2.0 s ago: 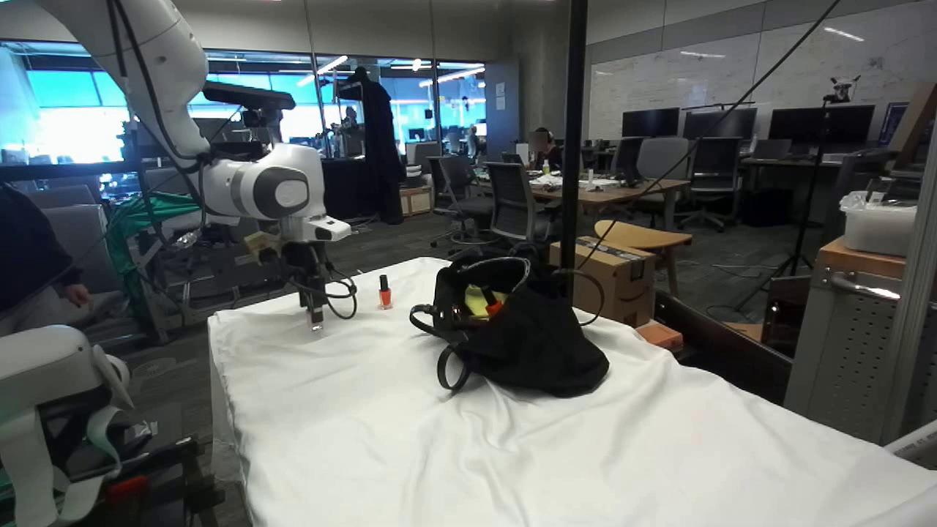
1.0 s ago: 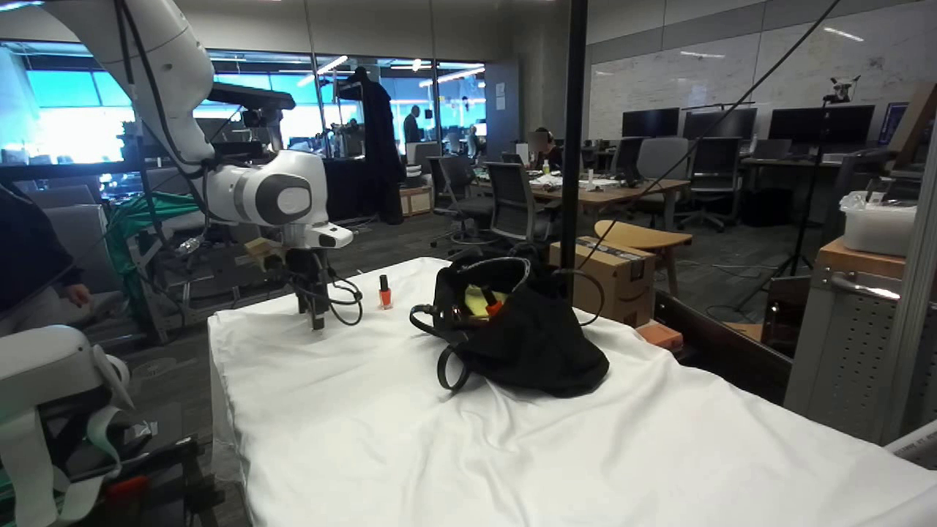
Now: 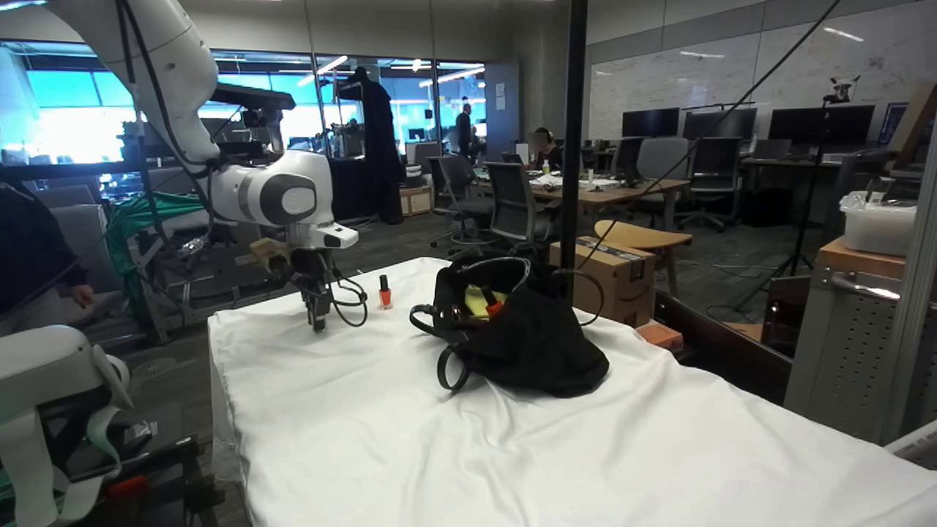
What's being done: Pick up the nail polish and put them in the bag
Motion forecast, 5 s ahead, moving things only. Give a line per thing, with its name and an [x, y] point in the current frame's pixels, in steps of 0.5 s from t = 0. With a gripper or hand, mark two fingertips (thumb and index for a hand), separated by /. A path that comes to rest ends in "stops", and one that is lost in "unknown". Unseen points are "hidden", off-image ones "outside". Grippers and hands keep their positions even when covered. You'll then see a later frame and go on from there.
pale pink nail polish bottle: [318, 319] [351, 304] [385, 288] [418, 274] [459, 283] [492, 290] hidden hidden hidden hidden hidden
human hand on the left: outside outside outside outside outside [29, 94]/[40, 104] outside outside outside outside [15, 82]/[23, 89]
human hand on the right: [92, 297]/[85, 307] [82, 303]/[74, 313] [71, 309]/[64, 319] [61, 315]/[54, 325] [55, 315]/[48, 325] [52, 315]/[46, 325] [62, 315]/[56, 325] [73, 315]/[67, 325] [78, 312]/[72, 322] [82, 309]/[76, 319] [73, 305]/[67, 315]
gripper: [320, 328]/[315, 322] [341, 326]/[335, 319] [381, 301]/[375, 295] [423, 280]/[415, 275] [472, 289]/[463, 284] [510, 305]/[500, 299] [523, 303]/[504, 293] [503, 304]/[481, 293] [453, 299]/[436, 288] [387, 300]/[376, 289] [344, 299]/[332, 289]

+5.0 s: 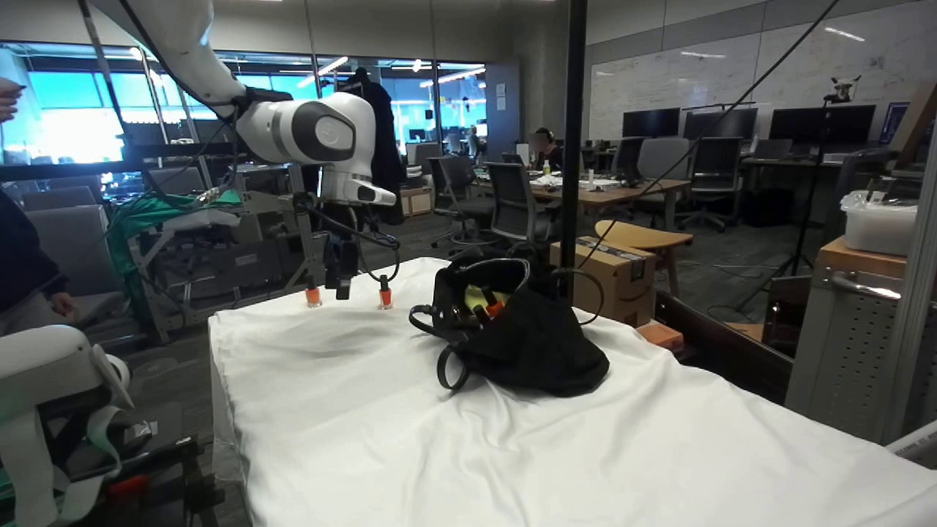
human hand on the left: [15, 82]/[23, 89] [31, 89]/[40, 96] [41, 91]/[50, 97] [51, 99]/[61, 106] [60, 110]/[72, 119] [59, 110]/[70, 118] [58, 111]/[68, 117] [55, 112]/[65, 118] [47, 116]/[58, 122] stops
gripper: [344, 299]/[332, 289] [335, 293]/[320, 285] [349, 287]/[333, 278] [362, 283]/[345, 273] [371, 287]/[353, 277] [381, 291]/[363, 281] [387, 292]/[369, 284] [390, 293]/[371, 286] [390, 295]/[372, 288] [391, 300]/[373, 293] [395, 302]/[376, 294]

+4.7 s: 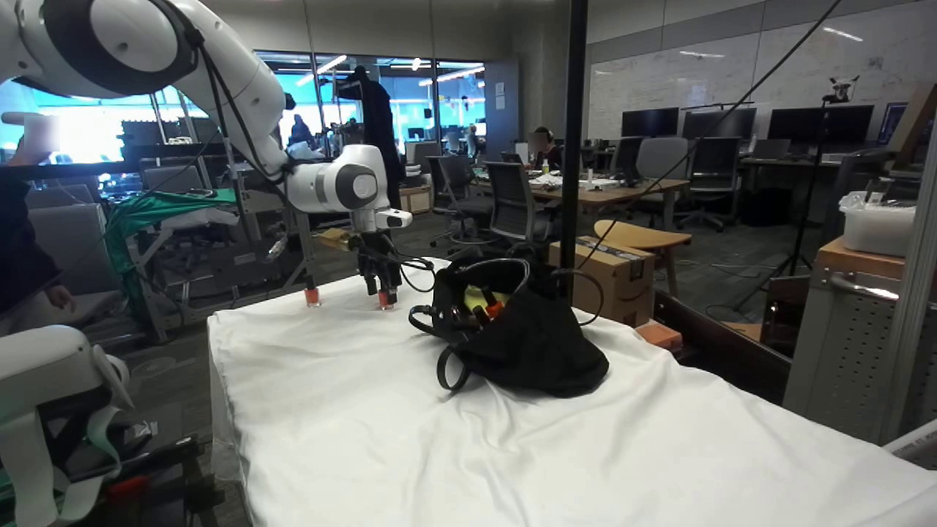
orange nail polish bottle: [385, 293] [385, 293] [385, 293] [384, 293] [382, 293] [393, 297] [414, 278] [436, 262] [462, 261] [486, 264] hidden
human hand on the left: [42, 120]/[53, 126] [41, 120]/[51, 127] [39, 119]/[49, 127] [37, 117]/[47, 125] [32, 111]/[42, 119] [9, 82]/[19, 90] outside outside [0, 82]/[4, 97] [11, 80]/[19, 92] [19, 76]/[28, 90]
human hand on the right: [72, 297]/[64, 307] [71, 297]/[64, 307] [71, 298]/[64, 308] [74, 299]/[67, 309] [76, 299]/[69, 309] [76, 306]/[69, 316] [64, 315]/[57, 324] [52, 316]/[45, 326] [44, 318]/[37, 327] [38, 319]/[31, 329] [36, 319]/[28, 329]
gripper: [393, 302]/[374, 294] [395, 302]/[376, 294] [393, 302]/[373, 294] [388, 304]/[376, 300] [386, 305]/[377, 301] [395, 306]/[387, 303] [419, 288]/[410, 285] [442, 273]/[433, 270] [466, 267]/[456, 264] [493, 274]/[482, 271] [519, 279]/[505, 275]

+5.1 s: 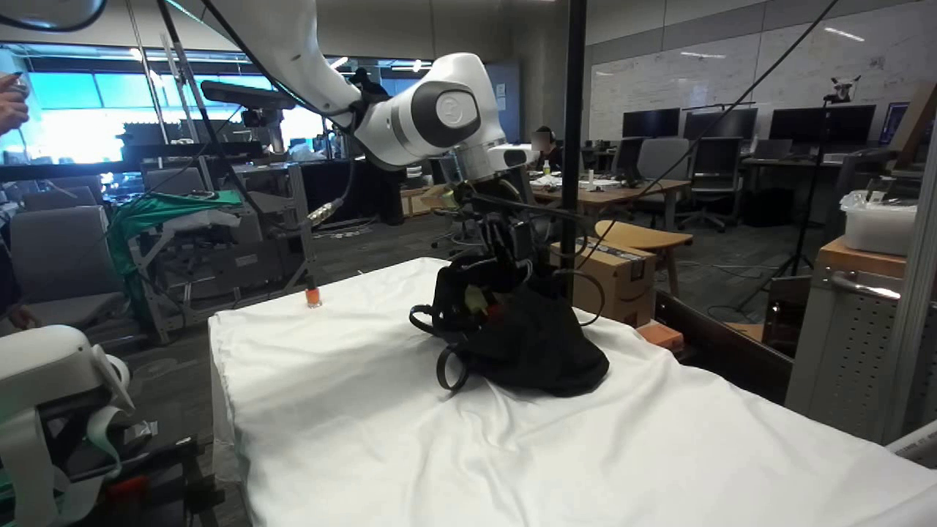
human hand on the left: [19, 75]/[28, 91] outside outside outside outside outside outside [28, 91]/[38, 97] stops
human hand on the right: [35, 319]/[28, 329] [32, 320]/[25, 329] [37, 319]/[30, 328] [24, 320]/[17, 329] [14, 318]/[8, 328] outside outside outside outside outside outside
gripper: [525, 279]/[508, 275] [532, 278]/[505, 271] [514, 286]/[489, 279] [456, 298]/[439, 290] [381, 299]/[370, 292] [334, 290]/[324, 286] [313, 291]/[302, 284] [312, 293]/[298, 283] [305, 292]/[289, 281] stops

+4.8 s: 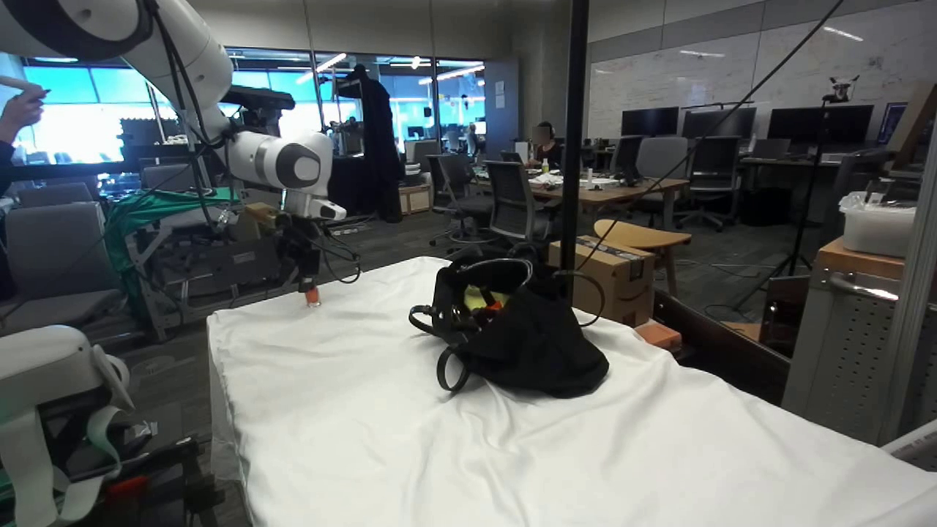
human hand on the left: [37, 89]/[45, 95] [34, 91]/[43, 97] [30, 92]/[41, 99] [26, 93]/[36, 101] [20, 95]/[31, 103] stops
gripper: [304, 291]/[286, 280] [305, 286]/[286, 275] [309, 283]/[290, 272] [312, 290]/[291, 281] [314, 293]/[293, 285] [317, 300]/[295, 292] [317, 300]/[295, 292] [322, 300]/[301, 291] [322, 299]/[300, 292] [319, 302]/[304, 298] [319, 302]/[309, 300]

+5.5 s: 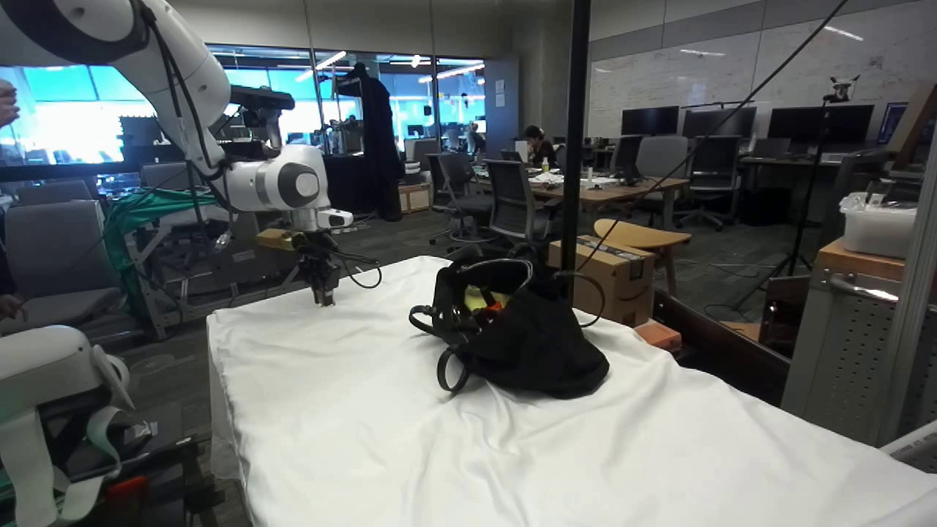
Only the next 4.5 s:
orange nail polish bottle: [325, 291] [356, 279] [395, 253] [434, 251] [467, 249] hidden hidden hidden hidden hidden
human hand on the left: [6, 83]/[16, 92] [0, 67]/[7, 79] outside outside [5, 63]/[15, 75] [11, 66]/[22, 79] [17, 68]/[28, 82] outside outside outside
human hand on the right: [23, 307]/[18, 318] [36, 309]/[30, 320] [41, 315]/[35, 325] stops
gripper: [330, 303]/[321, 301] [361, 291]/[353, 288] [401, 264]/[393, 261] [438, 253]/[430, 249] [474, 256]/[466, 252] [502, 270]/[493, 266] [518, 279]/[506, 274] [523, 275]/[500, 266] [481, 279]/[455, 273] [390, 274]/[366, 270]

